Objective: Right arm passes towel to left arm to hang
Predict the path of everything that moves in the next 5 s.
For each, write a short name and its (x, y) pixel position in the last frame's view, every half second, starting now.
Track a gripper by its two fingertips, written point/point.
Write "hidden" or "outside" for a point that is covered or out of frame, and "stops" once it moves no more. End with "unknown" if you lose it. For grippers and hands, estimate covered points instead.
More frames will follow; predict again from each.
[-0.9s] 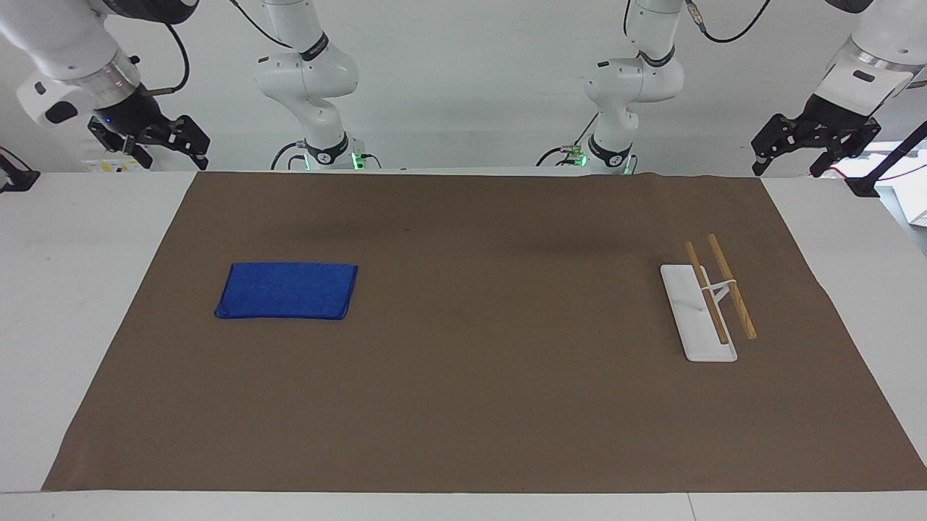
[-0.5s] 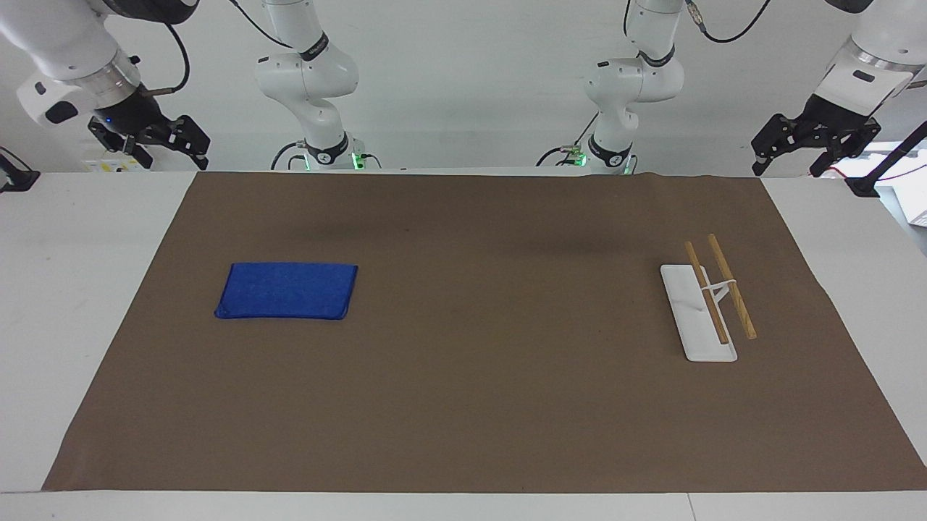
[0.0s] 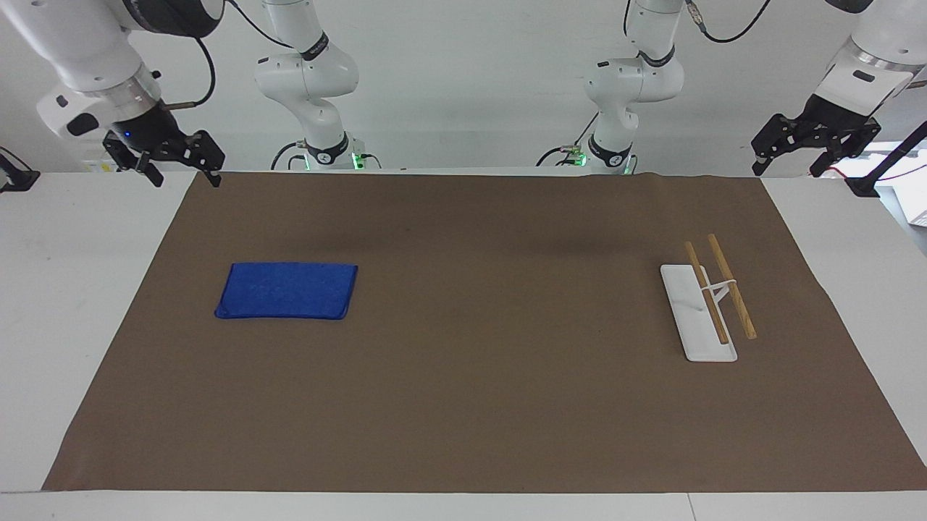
blue towel: (287, 291) (287, 291) (287, 291) (287, 291) (286, 291) (286, 289) (295, 286) (337, 273) (434, 246) (480, 230) (495, 229)
robot's left gripper: (760, 171)/(814, 172) (760, 171)/(814, 172) (758, 170)/(812, 170) (758, 170)/(811, 170) (757, 168)/(810, 169) (761, 167)/(813, 167) (764, 170)/(812, 164) (702, 210)/(730, 186) (600, 232)/(605, 203) (536, 248)/(541, 216) (522, 239)/(528, 212)
robot's right gripper: (160, 178)/(214, 178) (241, 259)/(285, 260) (267, 278)/(304, 278) (269, 282)/(300, 281) (271, 281)/(300, 279) (283, 280)/(292, 280) (280, 275)/(284, 275) (325, 250)/(329, 249) (433, 226)/(436, 226) (477, 210)/(480, 211) (491, 211)/(493, 213)

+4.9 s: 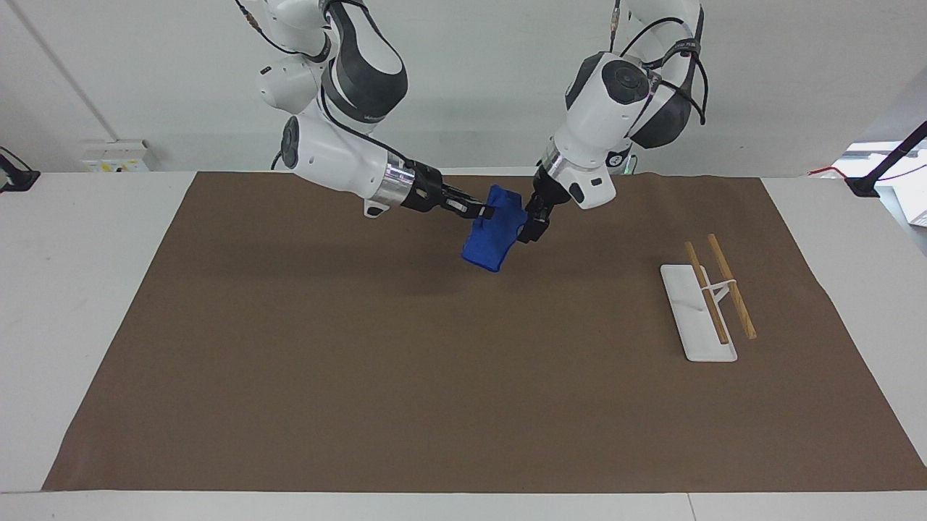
blue towel: (495, 229) (494, 230) (509, 230) (602, 268) (669, 266) (717, 279) (735, 291) (726, 295) (720, 295) (713, 298) (713, 298)
robot's left gripper: (523, 240)/(529, 212) (519, 230)/(522, 217) (544, 234)/(544, 233) (609, 235)/(609, 235) (730, 249)/(730, 248) (821, 258)/(821, 257) (807, 277)/(807, 276) (787, 276)/(788, 275) (790, 271)/(793, 263) (763, 261)/(783, 232) (741, 209)/(784, 197)
robot's right gripper: (489, 211)/(492, 213) (490, 212)/(492, 214) (494, 211)/(497, 212) (427, 230)/(451, 238) (259, 217)/(305, 223) (155, 163)/(212, 167) (160, 178)/(215, 181) stops

